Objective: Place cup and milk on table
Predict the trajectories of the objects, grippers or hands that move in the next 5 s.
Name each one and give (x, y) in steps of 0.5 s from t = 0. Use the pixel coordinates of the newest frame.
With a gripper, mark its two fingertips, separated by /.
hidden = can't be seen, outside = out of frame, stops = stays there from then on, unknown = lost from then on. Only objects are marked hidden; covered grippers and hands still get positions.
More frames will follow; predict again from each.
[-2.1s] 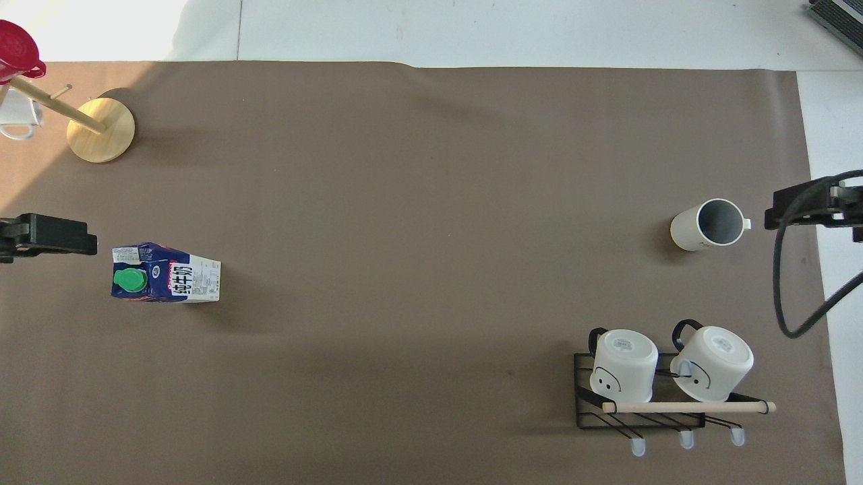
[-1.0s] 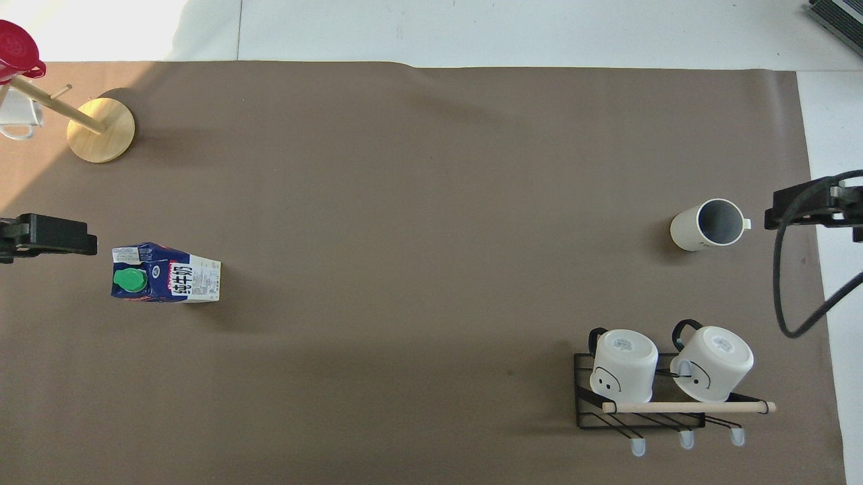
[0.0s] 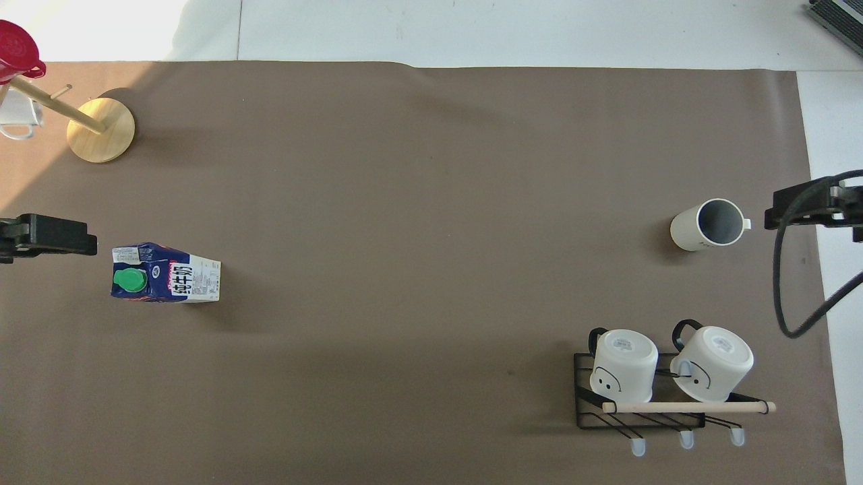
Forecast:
robot's left gripper: (86, 244)/(7, 253) (86, 244)/(7, 253) (86, 245)/(7, 253) (89, 245)/(10, 253) (87, 245)/(7, 253) (87, 246)/(8, 254) (94, 256)/(16, 257) (121, 264)/(50, 265) (136, 263)/(68, 265) (146, 263)/(81, 265) (156, 264)/(94, 266)
robot's right gripper: (855, 231)/(772, 219) (855, 231)/(772, 219) (855, 231)/(772, 219) (855, 231)/(772, 219) (855, 231)/(773, 219) (856, 231)/(773, 219) (857, 229)/(774, 217) (828, 197)/(754, 185) (774, 206)/(713, 197) (737, 214)/(684, 208) (723, 222)/(675, 218)

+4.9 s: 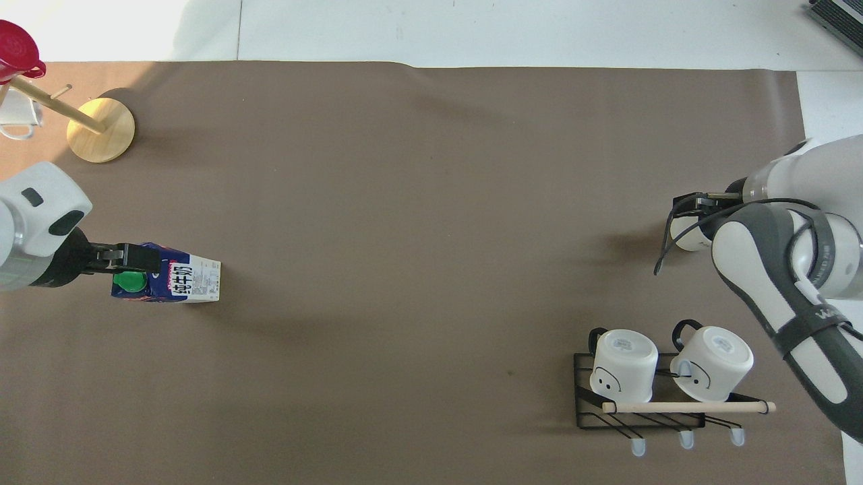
white cup with grey inside: (709, 225) (707, 225) (678, 215) (610, 210) hidden hidden hidden hidden hidden hidden (415, 290)
blue milk carton: (166, 273) (166, 273) (166, 273) (166, 273) (166, 273) (165, 273) (164, 273) (161, 271) (152, 265) (181, 262) (235, 270)
robot's left gripper: (154, 263)/(91, 266) (165, 265)/(105, 268) (164, 270)/(105, 268) (167, 270)/(110, 265) (166, 271)/(116, 266) (163, 271)/(124, 267) (160, 271)/(128, 268) (155, 268)/(124, 266) (146, 260)/(113, 259) (176, 256)/(142, 257) (238, 263)/(204, 266)
robot's right gripper: (726, 217)/(676, 213) (700, 226)/(674, 224) (666, 208)/(663, 208) (548, 212)/(545, 212) (451, 245)/(448, 244) (408, 250)/(406, 249) (403, 266)/(401, 265) (397, 279)/(395, 279) (405, 286)/(388, 283) (421, 277)/(368, 264) (513, 244)/(452, 223)

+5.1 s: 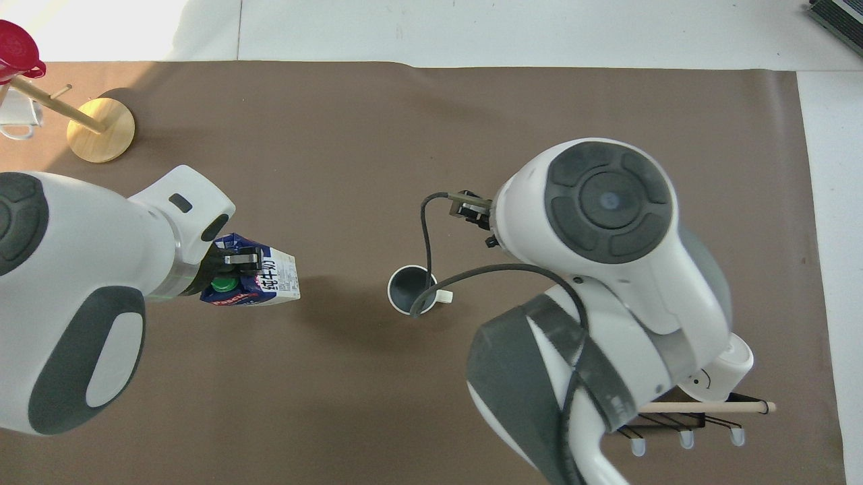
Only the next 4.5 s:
blue milk carton: (248, 272) (297, 288) (318, 289) stops
robot's left gripper: (253, 267)/(219, 270) (303, 282)/(269, 285) (323, 281)/(293, 284) (322, 285)/(293, 288) (326, 285)/(293, 289) (334, 276)/(276, 284) (286, 254)/(219, 259) (176, 241)/(102, 242) (139, 245)/(63, 245) (141, 246)/(65, 245)
robot's right gripper: (540, 236)/(477, 214) (704, 232)/(629, 214) (789, 229)/(711, 218) (826, 238)/(748, 228) (824, 240)/(744, 231) (814, 240)/(735, 231) stops

